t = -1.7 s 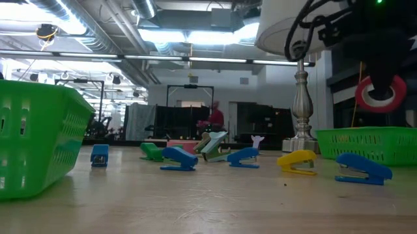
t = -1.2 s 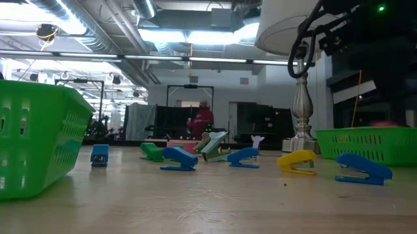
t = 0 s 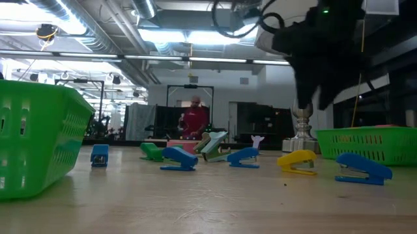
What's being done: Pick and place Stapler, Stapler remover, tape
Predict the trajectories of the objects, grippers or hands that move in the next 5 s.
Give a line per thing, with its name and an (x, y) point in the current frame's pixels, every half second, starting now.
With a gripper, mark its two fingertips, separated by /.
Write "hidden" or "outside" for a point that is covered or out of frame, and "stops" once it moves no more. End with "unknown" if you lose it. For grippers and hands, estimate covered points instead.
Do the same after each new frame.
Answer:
pink tape roll: (184, 147) (184, 147) (184, 147) (184, 147) (184, 147) (184, 147) (184, 147) (185, 147) (174, 111) (148, 31) (142, 1)
robot's right gripper: (302, 110)/(321, 110) (263, 100)/(286, 107) (233, 84)/(254, 94) (199, 92)/(217, 102) (171, 111)/(186, 119) (171, 139)/(176, 133) (175, 150)/(182, 145) (182, 151)/(183, 151) (173, 119)/(174, 121) (144, 9)/(144, 13) outside

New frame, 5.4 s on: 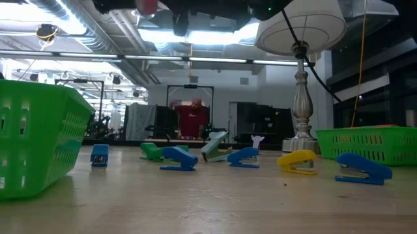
pink tape roll: (146, 2) (152, 10) (153, 1) (150, 1) (143, 2) hidden hidden (128, 0) (134, 0) (146, 0) (191, 19)
robot's left gripper: (142, 9)/(142, 6) (135, 11)/(133, 5) (153, 9)/(154, 8) (154, 8)/(155, 7) (150, 16)/(150, 15) outside outside (136, 8)/(136, 6) (148, 2)/outside (148, 5)/(147, 0) outside
robot's right gripper: outside (154, 2)/(153, 5) outside outside outside/(149, 12) (147, 8)/(148, 22) outside outside outside outside (180, 6)/(180, 8)

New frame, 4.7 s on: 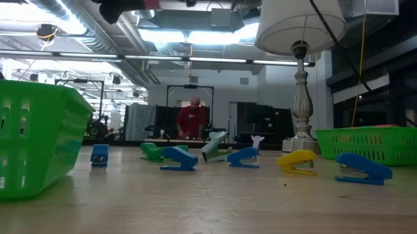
pink tape roll: (152, 0) (217, 31) (292, 57) (329, 73) (349, 104) (357, 120) stops
robot's left gripper: (145, 8)/(143, 0) outside (128, 10)/(125, 2) (127, 16)/(124, 8) (128, 16)/(124, 8) (130, 12)/(127, 4) (132, 7)/outside (140, 21)/(137, 13) (147, 49)/(142, 40) (159, 51)/(154, 43) (160, 53)/(157, 46)
robot's right gripper: outside (208, 25)/(208, 27) (294, 63)/(294, 64) (328, 74)/(328, 75) (354, 104)/(355, 105) (349, 116)/(352, 118) (319, 81)/(323, 85) (270, 28)/(272, 37) (267, 28)/(266, 40) (287, 52)/(283, 66) (298, 117)/(294, 126)

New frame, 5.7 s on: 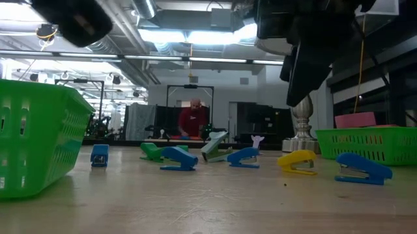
pink tape roll: (356, 121) (355, 121) (355, 121) (354, 121) (354, 121) (354, 121) (352, 121) (348, 122) stops
green plastic basket: (29, 138) (30, 133) (63, 135) (119, 139) (166, 140) stops
yellow stapler: (297, 162) (297, 162) (297, 162) (297, 162) (297, 162) (297, 162) (298, 162) (300, 162) (295, 143) (247, 104) (197, 94)
blue stapler: (100, 155) (100, 155) hidden hidden (108, 152) stops
blue stapler: (179, 159) (179, 159) (182, 159) (200, 157) (222, 156) stops
pale mint stapler: (216, 147) (216, 147) (216, 147) (221, 146) (227, 145) stops
robot's left gripper: (81, 9)/outside (16, 95)/(16, 95) (103, 143)/(103, 143) (184, 131)/(184, 131) (195, 110)/(195, 110) (179, 29)/(179, 28) (153, 2)/outside (144, 4)/outside (145, 4)/outside (145, 3)/outside (143, 6)/(142, 2)
robot's right gripper: (294, 96)/(290, 106) (296, 93)/(295, 103) (300, 91)/(298, 101) (297, 93)/(295, 103) (310, 90)/(308, 105) (282, 107)/(290, 121) (288, 146)/(295, 152) (302, 168)/(307, 170) (306, 155)/(307, 157) (231, 85)/(232, 89) (199, 98)/(202, 100)

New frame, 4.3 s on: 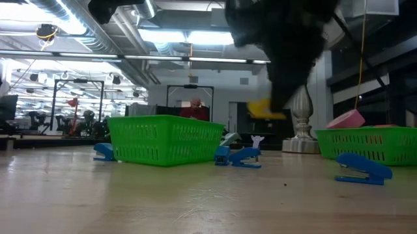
green plastic basket: (166, 140) (166, 140) (166, 140) (166, 140) (166, 140) (166, 140) (166, 140) (166, 140) (173, 140) (177, 140) (177, 140)
yellow stapler: (267, 109) (217, 98) (192, 104) hidden hidden hidden hidden hidden hidden hidden hidden
robot's left gripper: (145, 3)/outside (145, 2)/outside (138, 0)/outside (112, 13)/(109, 9) (102, 22)/(98, 19) (111, 47)/(109, 45) (108, 63)/(106, 61) stops
robot's right gripper: (274, 114)/(274, 116) (201, 84)/(203, 87) (193, 113)/(196, 115) (189, 113)/(192, 115) (187, 113)/(195, 118) (187, 114)/(196, 119) (187, 113)/(196, 118) (188, 114)/(197, 119) (238, 124)/(242, 126) (273, 125)/(271, 124) (311, 141)/(300, 137)

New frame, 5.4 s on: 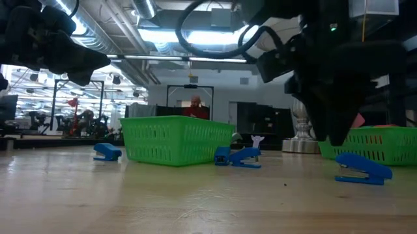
blue stapler: (363, 169) (363, 169) (363, 169) (363, 169) (363, 169) (337, 158) (271, 110) (219, 89) (197, 109) hidden hidden
robot's right gripper: (335, 145)/(321, 141) (380, 147)/(362, 146) (375, 144)/(361, 146) (345, 142)/(339, 144) (364, 180)/(356, 172) (355, 180)/(352, 177) (275, 121)/(274, 121) (197, 88)/(199, 89) (193, 118)/(196, 119) (194, 136)/(197, 137) (195, 137)/(201, 139)

